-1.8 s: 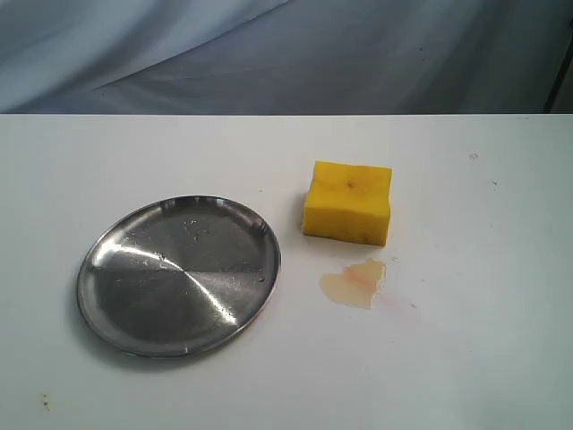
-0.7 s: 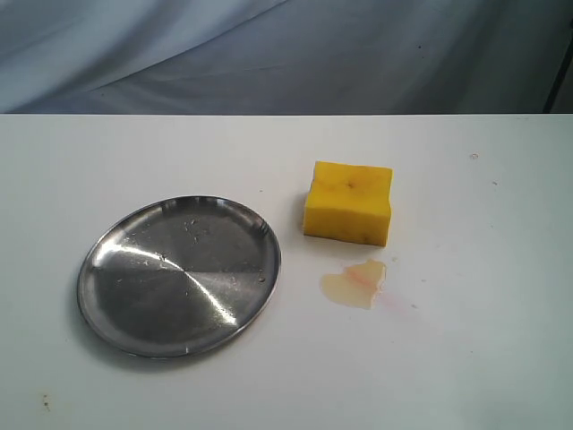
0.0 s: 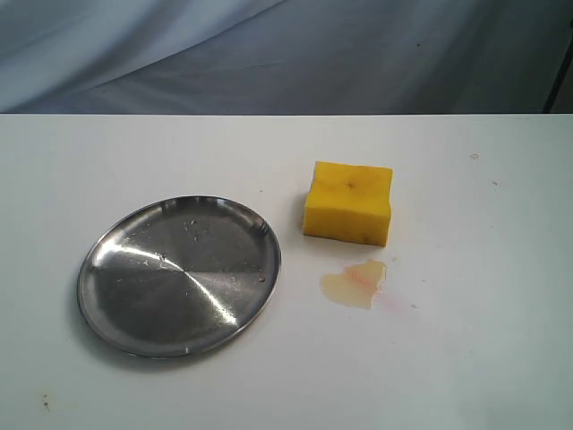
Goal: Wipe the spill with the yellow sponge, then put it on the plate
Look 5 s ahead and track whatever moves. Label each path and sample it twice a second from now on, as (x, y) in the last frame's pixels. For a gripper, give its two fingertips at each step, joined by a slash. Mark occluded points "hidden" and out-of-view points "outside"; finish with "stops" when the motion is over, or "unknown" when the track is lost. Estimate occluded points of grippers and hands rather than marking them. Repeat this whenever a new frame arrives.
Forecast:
yellow sponge: (347, 203) (347, 203) (347, 203) (347, 203) (347, 203) (347, 203) (347, 203) (353, 220) (360, 240) (367, 273) (363, 295)
robot's right gripper: outside outside outside (503, 154)/(506, 153) (379, 142)/(419, 147) (350, 167)/(392, 173) (354, 182)/(396, 190) (356, 195)/(374, 199) (370, 220)/(376, 221) (377, 267)/(383, 267) (388, 294)/(394, 293)

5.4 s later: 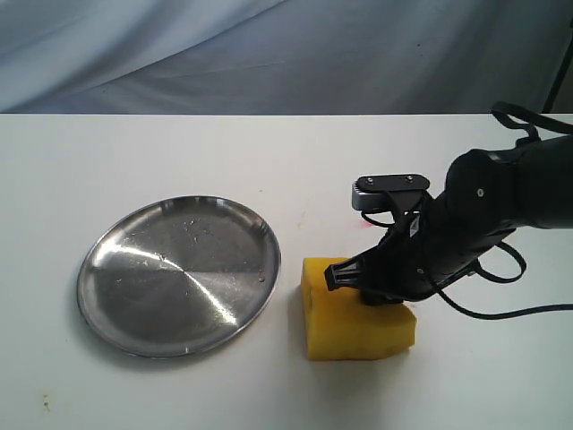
yellow sponge: (357, 309) (384, 267) (414, 266) (380, 284) (333, 244) (351, 245) (384, 260) (395, 279) (367, 270) (389, 288) (355, 251)
robot's right gripper: (365, 301)/(371, 300) (394, 263)/(400, 263) (433, 253)/(439, 254) (387, 282)/(393, 282) (342, 236)/(347, 236) (351, 191)/(356, 192) (412, 206)/(417, 206) (408, 272)/(414, 272) (366, 271)/(371, 271) (432, 278)/(437, 278) (362, 263)/(367, 263)

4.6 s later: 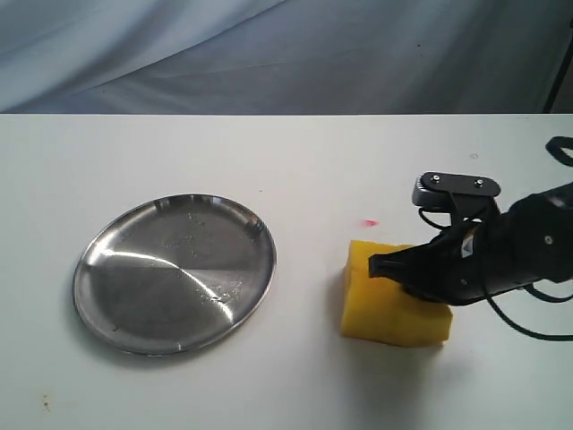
yellow sponge: (397, 295) (345, 240) (287, 227) (225, 240) (200, 251) (197, 256) stops
robot's right gripper: (414, 288)/(419, 288) (353, 252)/(358, 252) (324, 170)/(329, 170) (243, 228)/(248, 228) (199, 228)/(206, 227) (180, 222)/(221, 218) (275, 130)/(276, 130) (511, 55)/(511, 55) outside stops

